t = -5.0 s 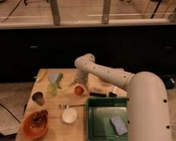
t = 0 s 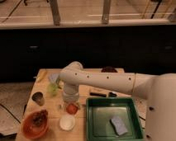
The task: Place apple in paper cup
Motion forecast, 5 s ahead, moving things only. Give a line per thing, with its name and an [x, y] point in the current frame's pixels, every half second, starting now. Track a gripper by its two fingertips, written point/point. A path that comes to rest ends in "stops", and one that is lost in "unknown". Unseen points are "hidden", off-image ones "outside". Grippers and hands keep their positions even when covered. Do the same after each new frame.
red apple: [72, 109] [71, 109] [69, 110] [67, 112] [67, 113] [68, 114] [68, 114] [66, 114] [66, 122] [68, 123] [68, 123]
robot's right gripper: [70, 112]/[68, 113] [68, 109]/[67, 110] [65, 111]/[64, 112] [64, 115]/[63, 116] [64, 118]/[63, 118] [65, 118]/[64, 119] [71, 116]/[58, 121] [76, 114]/[53, 121] stops

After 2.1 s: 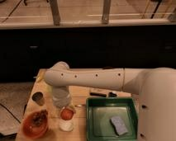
red apple: [67, 114] [68, 114] [68, 114] [65, 115] [66, 124] [68, 123] stops
robot's right gripper: [65, 118]/[63, 119] [66, 118]/[63, 119] [73, 116]/[56, 121] [76, 114]/[53, 121] stops

